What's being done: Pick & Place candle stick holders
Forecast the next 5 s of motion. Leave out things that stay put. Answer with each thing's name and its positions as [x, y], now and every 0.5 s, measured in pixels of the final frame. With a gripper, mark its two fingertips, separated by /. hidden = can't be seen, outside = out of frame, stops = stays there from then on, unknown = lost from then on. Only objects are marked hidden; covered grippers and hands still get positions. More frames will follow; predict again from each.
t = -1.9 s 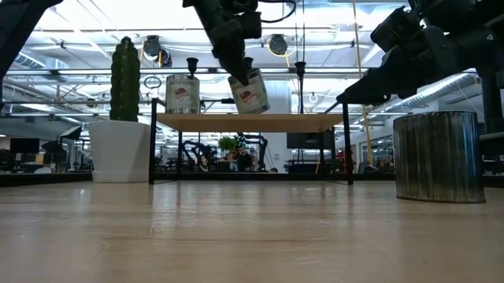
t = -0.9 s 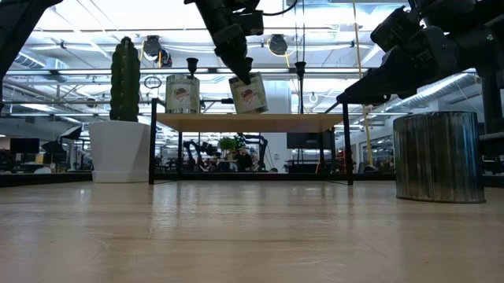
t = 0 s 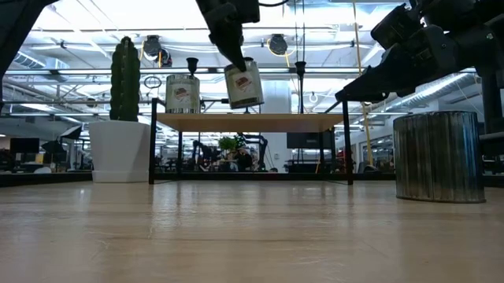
ribbed metal candle holder: [439, 156] [439, 156] [439, 156] [439, 156] [439, 156] [424, 144] [386, 113] [348, 82] [327, 82] [315, 92] [313, 93]
robot's left gripper: [246, 67]/[246, 66] [248, 73]/[248, 72] [250, 76]/[250, 75] [238, 32]/[238, 32] outside [176, 40]/[174, 40] [177, 59]/[176, 59] [180, 56]/[179, 56] [185, 52]/[184, 52] [194, 47]/[194, 46] [194, 47]/[194, 47]
robot's right gripper: [346, 91]/[338, 97] [344, 85]/[336, 92] [344, 85]/[336, 91] [343, 93]/[337, 100] [325, 18]/[318, 29] [425, 86]/[412, 100] [466, 131]/[445, 135] [426, 97]/[426, 98] [304, 33]/[304, 33] [307, 78]/[307, 78] [305, 75]/[305, 77]

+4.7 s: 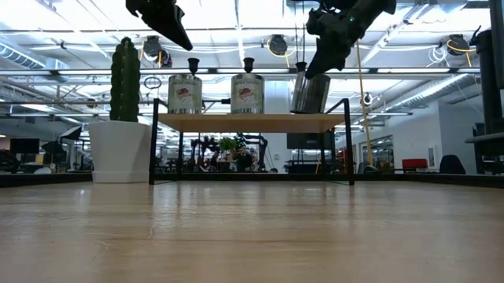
robot's left gripper: [194, 47]/[194, 47] [194, 47]/[193, 47] [149, 11]/[149, 10] [125, 17]/[125, 16] [133, 45]/[132, 44] [134, 53]/[134, 51] [135, 59]/[135, 57] stops
robot's right gripper: [307, 78]/[307, 78] [301, 68]/[302, 70] [322, 27]/[321, 30] [357, 37]/[356, 39] [380, 52]/[378, 54] [384, 68]/[382, 70] [384, 82]/[382, 84] stops

